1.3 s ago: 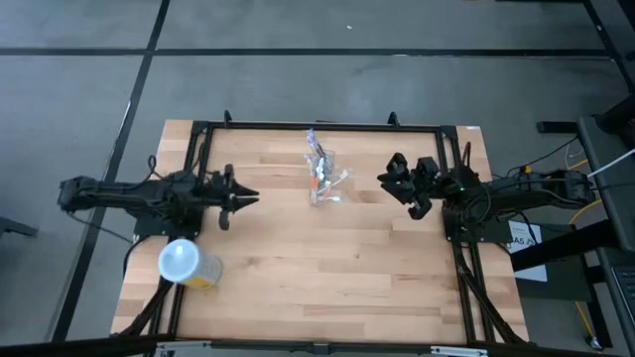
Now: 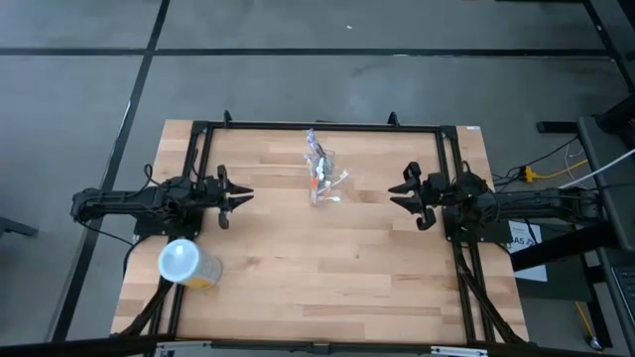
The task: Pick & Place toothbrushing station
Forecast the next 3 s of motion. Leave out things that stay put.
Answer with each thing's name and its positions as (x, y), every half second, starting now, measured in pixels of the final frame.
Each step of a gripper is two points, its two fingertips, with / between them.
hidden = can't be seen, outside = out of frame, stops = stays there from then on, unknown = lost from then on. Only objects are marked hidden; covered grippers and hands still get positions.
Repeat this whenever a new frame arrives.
robot's right gripper: (389, 198)/(387, 190) (393, 211)/(389, 204) (398, 215)/(395, 207) (397, 212)/(396, 204) (401, 217)/(399, 209) (399, 207)/(398, 199) (398, 208)/(398, 200)

